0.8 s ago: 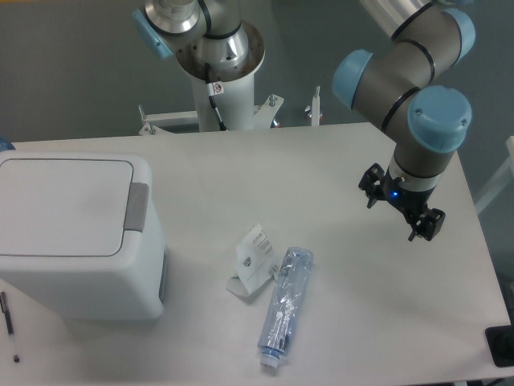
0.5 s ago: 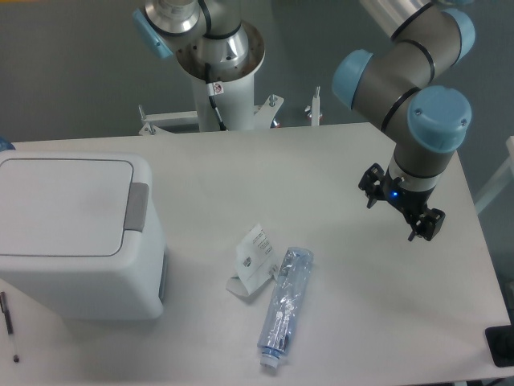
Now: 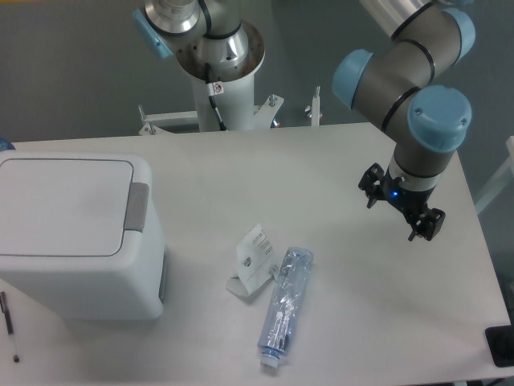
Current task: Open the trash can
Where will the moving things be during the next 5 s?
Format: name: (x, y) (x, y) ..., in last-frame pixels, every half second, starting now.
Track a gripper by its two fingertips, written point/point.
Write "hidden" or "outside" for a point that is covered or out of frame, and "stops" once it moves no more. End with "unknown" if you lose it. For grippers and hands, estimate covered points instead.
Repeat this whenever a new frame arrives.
gripper: (411, 235)/(374, 205) (408, 237)/(367, 211) (404, 237)/(363, 212) (408, 236)/(364, 217) (407, 239)/(360, 225) (394, 241)/(344, 231) (356, 257)/(302, 251) (298, 258)/(241, 250) (238, 237)/(177, 223) (222, 217)/(164, 203) (203, 228)/(146, 213)

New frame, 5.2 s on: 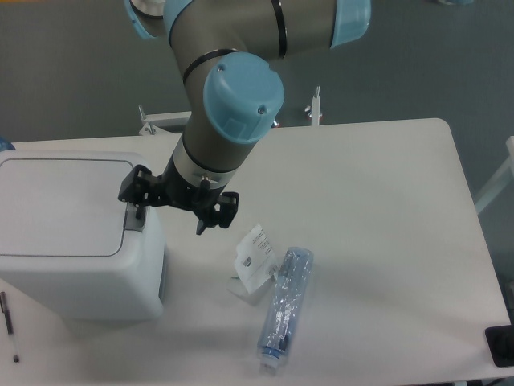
white trash can lid: (63, 207) (63, 207) (63, 207) (63, 207) (27, 180) (6, 176) (5, 189) stops
gripper: (196, 229)/(140, 214) (197, 227)/(140, 212) (199, 219)/(142, 204) (201, 222)/(144, 208) (201, 223)/(145, 209) (201, 223)/(145, 209) (223, 221)/(166, 209) (305, 232)/(250, 220) (386, 243)/(335, 225) (417, 244)/(374, 214) (420, 238)/(378, 208)

